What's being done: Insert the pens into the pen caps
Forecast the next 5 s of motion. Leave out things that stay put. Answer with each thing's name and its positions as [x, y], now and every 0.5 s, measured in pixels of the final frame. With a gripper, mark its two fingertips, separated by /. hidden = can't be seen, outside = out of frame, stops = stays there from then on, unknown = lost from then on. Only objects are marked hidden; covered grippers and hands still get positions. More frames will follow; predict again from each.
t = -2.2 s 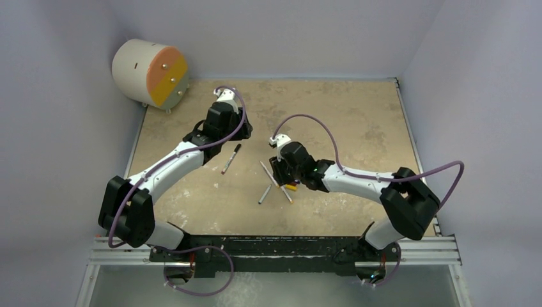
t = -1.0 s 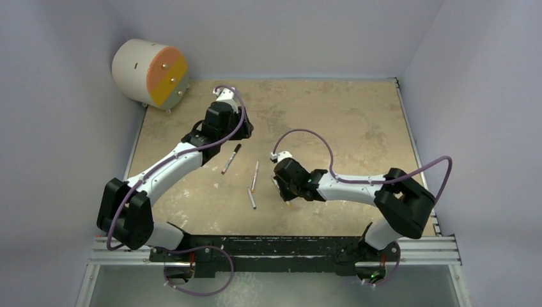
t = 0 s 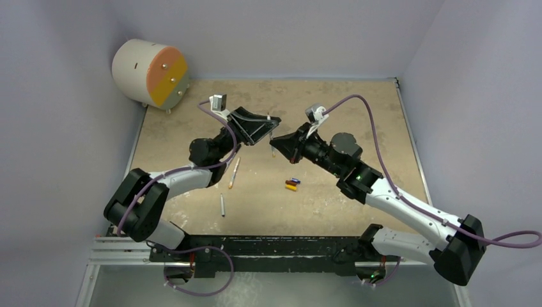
white pen with yellow end: [271, 136] [268, 132] [273, 135] [280, 142] [284, 144] [289, 142] [275, 125] [266, 115] [266, 118] stops
robot's left gripper: [280, 119]/[278, 122] [284, 125]/[284, 125] [287, 122]/[287, 123] [299, 140]/[298, 142] [301, 139]/[300, 143] [298, 139]/[297, 144] [296, 143]/[295, 145] [272, 115]/[273, 116] [272, 117]/[273, 118] [271, 122]/[272, 122] [271, 123]/[272, 123]
robot's right gripper: [272, 139]/[272, 139] [270, 136]/[270, 136] [281, 124]/[292, 114] [268, 114]/[277, 106] [275, 117]/[275, 117] [281, 112]/[282, 111] [280, 116]/[290, 108] [302, 146]/[302, 146] [294, 179]/[302, 177] [284, 183]/[291, 180] [279, 187]/[288, 184]

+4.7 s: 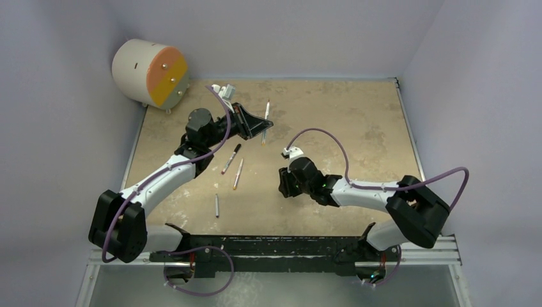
robot's right gripper: [280, 188]/[287, 184] [280, 188]/[288, 185] [282, 181]/[289, 178] [286, 188]/[294, 185] [286, 189]/[293, 186] [282, 175]/[289, 173] [288, 181]/[294, 179] [284, 187]/[293, 186] [281, 181]/[288, 181] [282, 178]/[283, 178] [285, 164]/[287, 164]

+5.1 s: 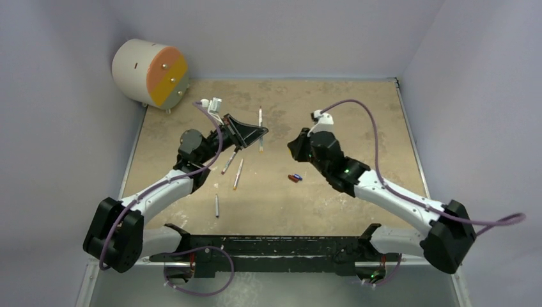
white pen with yellow end: [261, 130] [280, 150] [281, 147] stops
yellow pen cap: hidden [297, 108] [293, 105] [290, 108] [289, 111] [289, 114] stops
robot's left gripper: [267, 128]/[267, 129] [287, 150]/[287, 151] [288, 146]/[288, 147] stops
robot's right gripper: [290, 144]/[291, 144] [298, 101]/[300, 101] [294, 101]/[295, 100] [291, 104]/[292, 103] [288, 109]/[289, 108] stops

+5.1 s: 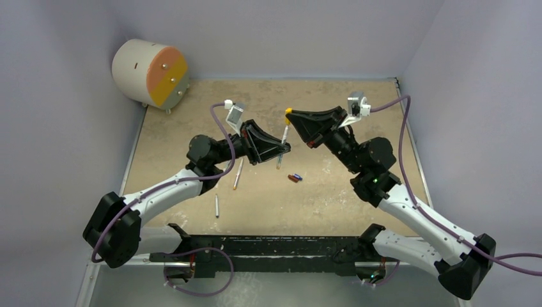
yellow pen cap: [288, 116] [288, 124] [295, 122] [295, 128] [294, 130] [293, 130] [294, 134] [295, 135] [296, 136] [295, 138] [298, 139]
robot's left gripper: [290, 146]/[290, 147] [291, 141]/[291, 142] [297, 139]/[297, 141] [296, 145]/[296, 146] [295, 146]/[295, 147] [294, 145]/[294, 147] [293, 147]/[294, 149] [296, 146]/[296, 148] [295, 147]/[295, 149] [294, 149]/[294, 151] [299, 152]/[299, 154]
robot's right gripper: [288, 112]/[290, 111] [287, 122]/[288, 121] [295, 118]/[296, 117] [299, 116]/[304, 111] [288, 119]/[293, 114] [288, 119]/[288, 119] [286, 126]/[286, 126] [288, 127]/[289, 126] [287, 130]/[288, 129] [285, 133]/[285, 132] [292, 132]/[293, 131]

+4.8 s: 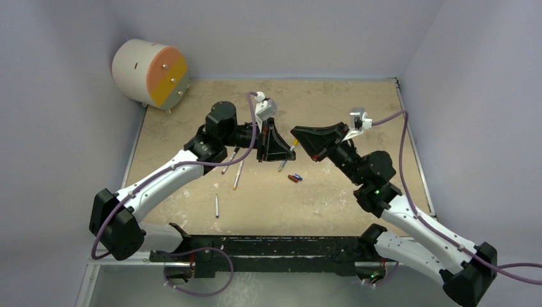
white pen with yellow end: [289, 153] [291, 151] [290, 150] [290, 149] [291, 144] [291, 146] [291, 148] [291, 148] [289, 148] [290, 151] [276, 155]
robot's left gripper: [296, 152]/[296, 154] [298, 152]/[298, 154] [296, 152]/[296, 154] [297, 151]/[296, 153] [297, 144]/[297, 147] [298, 148]/[298, 150] [298, 150]/[298, 152] [299, 148]/[299, 151] [296, 150]/[296, 153] [298, 152]/[298, 154] [286, 140]/[287, 142]
robot's right gripper: [289, 133]/[289, 133] [290, 133]/[292, 131] [287, 145]/[294, 137] [288, 143]/[298, 131] [303, 145]/[313, 131] [288, 134]/[298, 122] [294, 123]/[295, 123] [291, 127]/[292, 126] [289, 132]/[289, 132] [296, 132]/[297, 132] [340, 124]/[351, 121]

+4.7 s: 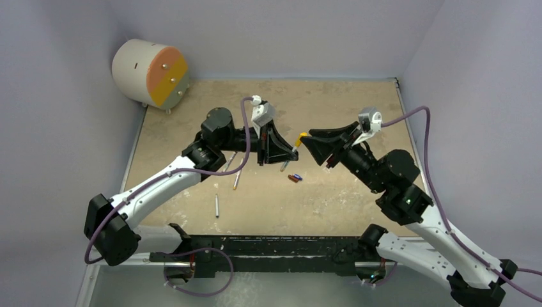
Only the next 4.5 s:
white pen with yellow end: [291, 153] [262, 157] hidden hidden hidden [216, 162] [213, 163] hidden hidden hidden
white pen with orange end: [238, 174] [238, 174] [238, 174] [238, 174] [238, 174] [238, 174] [243, 171] [257, 164] [270, 157] [279, 152]
robot's left gripper: [298, 154]/[298, 156] [265, 152]/[267, 153] [243, 147]/[245, 147] [232, 155]/[234, 156] [232, 155]/[237, 157] [240, 159]/[244, 160] [239, 167]/[242, 168] [254, 161]/[255, 161] [280, 138]/[280, 139] [283, 141]/[283, 142]
robot's right gripper: [302, 135]/[309, 129] [344, 124]/[355, 124] [314, 140]/[326, 138] [311, 140]/[323, 138] [311, 141]/[323, 139] [310, 141]/[322, 139] [308, 142]/[319, 140] [297, 144]/[308, 141] [281, 133]/[291, 127] [276, 128]/[281, 124]

